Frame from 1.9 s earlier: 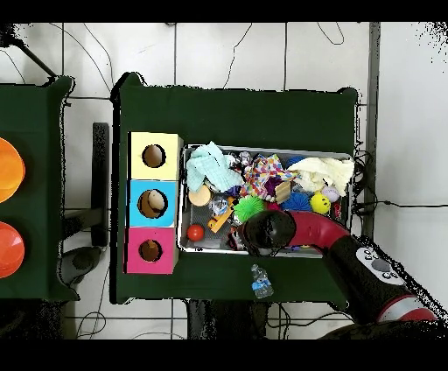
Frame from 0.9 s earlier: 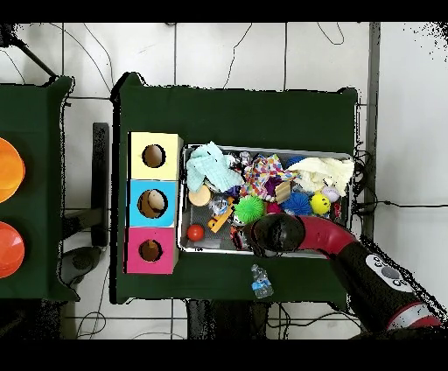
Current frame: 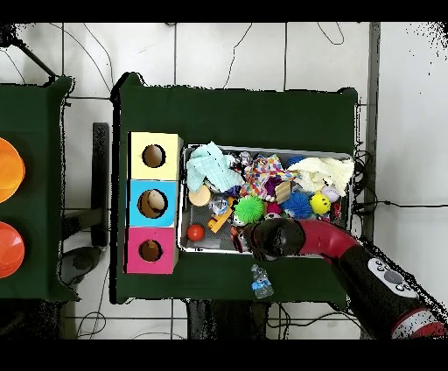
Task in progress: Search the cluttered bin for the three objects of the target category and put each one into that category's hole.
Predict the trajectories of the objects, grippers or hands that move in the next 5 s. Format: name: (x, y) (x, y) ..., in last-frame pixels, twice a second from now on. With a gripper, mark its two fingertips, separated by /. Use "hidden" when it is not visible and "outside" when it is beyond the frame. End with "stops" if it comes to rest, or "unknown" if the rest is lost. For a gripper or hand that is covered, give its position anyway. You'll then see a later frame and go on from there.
gripper: (240, 239)/(240, 239) (246, 244)/(246, 244) (250, 249)/(250, 249) (248, 252)/(248, 252) (245, 261)/(245, 261) (241, 274)/(241, 274) (234, 279)/(234, 279) (220, 295)/(220, 295) (195, 328)/(195, 328) (184, 328)/(184, 328) (183, 330)/(183, 330)

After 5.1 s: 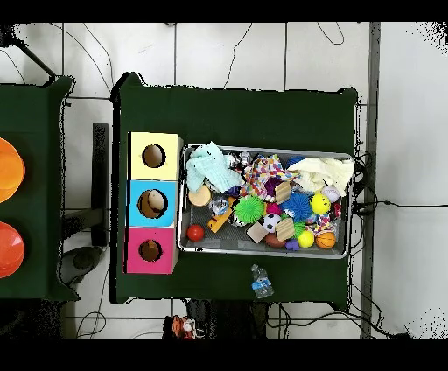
gripper: (180, 333)/(180, 333) (172, 342)/(172, 342) (160, 354)/(160, 354) (156, 360)/(156, 360) (153, 364)/(153, 364) (151, 361)/(151, 361) (149, 354)/(149, 354) (147, 351)/(147, 350) (144, 347)/(144, 347) (140, 343)/(140, 343) (135, 337)/(135, 337)

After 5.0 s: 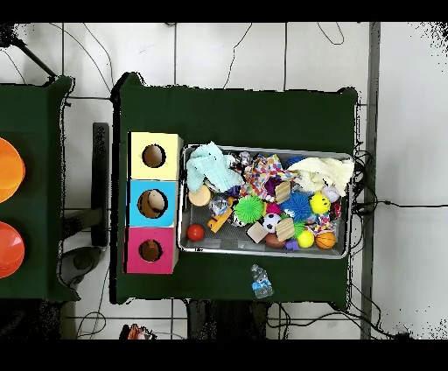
gripper: (137, 339)/(137, 339) (131, 337)/(131, 337) (124, 340)/(124, 340) (120, 342)/(120, 342) (123, 329)/(123, 329) (132, 332)/(132, 332) (137, 340)/(137, 340) (138, 347)/(138, 347) (142, 348)/(142, 348) (146, 348)/(146, 348) (135, 340)/(135, 340)

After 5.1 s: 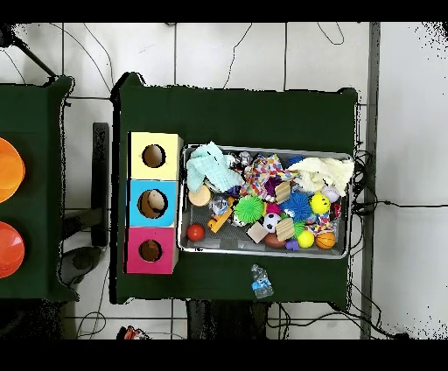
gripper: (133, 340)/(133, 340) (121, 337)/(121, 337) (117, 331)/(117, 331) (110, 345)/(110, 345) (108, 348)/(108, 348) (97, 329)/(97, 329) (92, 303)/(92, 303) (94, 290)/(94, 290) (108, 279)/(108, 279) (132, 257)/(132, 257) (135, 255)/(135, 255)

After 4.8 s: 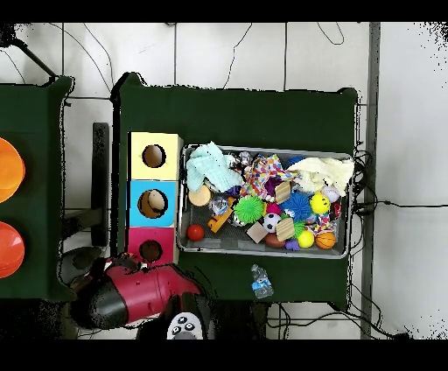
gripper: (135, 256)/(135, 256) (134, 256)/(134, 256) (128, 269)/(128, 269) (126, 291)/(126, 291) (126, 292)/(126, 292) (126, 299)/(126, 299) (127, 313)/(127, 313) (128, 315)/(128, 315) (125, 303)/(125, 303) (124, 296)/(124, 296) (125, 294)/(125, 294)

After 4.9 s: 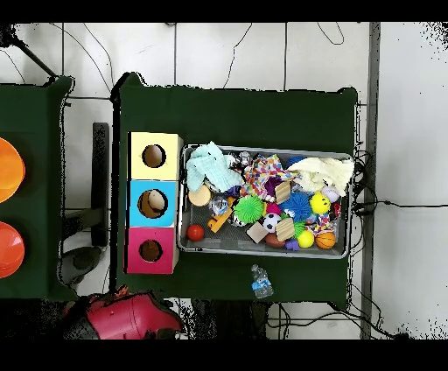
gripper: (124, 295)/(124, 295) (124, 288)/(124, 288) (122, 279)/(122, 279) (121, 271)/(121, 271) (129, 267)/(129, 267) (131, 265)/(131, 265) (136, 266)/(137, 266) (144, 267)/(144, 267) (137, 271)/(137, 271) (132, 278)/(132, 278) (137, 293)/(137, 293)

